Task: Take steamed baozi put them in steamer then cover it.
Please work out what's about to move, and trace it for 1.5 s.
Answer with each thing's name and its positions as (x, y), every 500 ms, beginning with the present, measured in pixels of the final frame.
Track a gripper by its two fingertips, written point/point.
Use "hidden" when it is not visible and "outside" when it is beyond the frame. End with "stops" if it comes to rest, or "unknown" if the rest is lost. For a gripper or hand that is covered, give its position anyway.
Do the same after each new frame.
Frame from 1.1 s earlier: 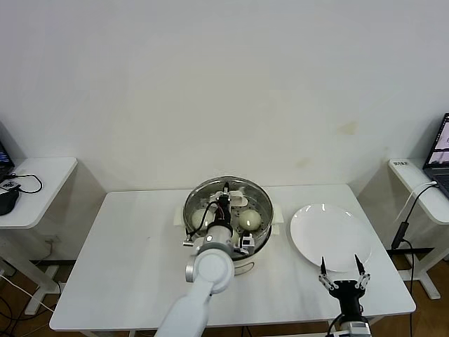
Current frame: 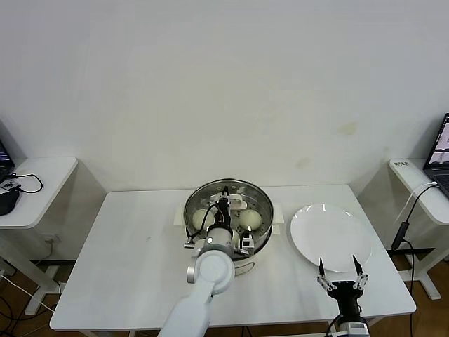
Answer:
robot's left gripper: (229, 188)/(229, 191) (231, 184)/(232, 198) (221, 188)/(227, 210) (172, 204)/(200, 222)

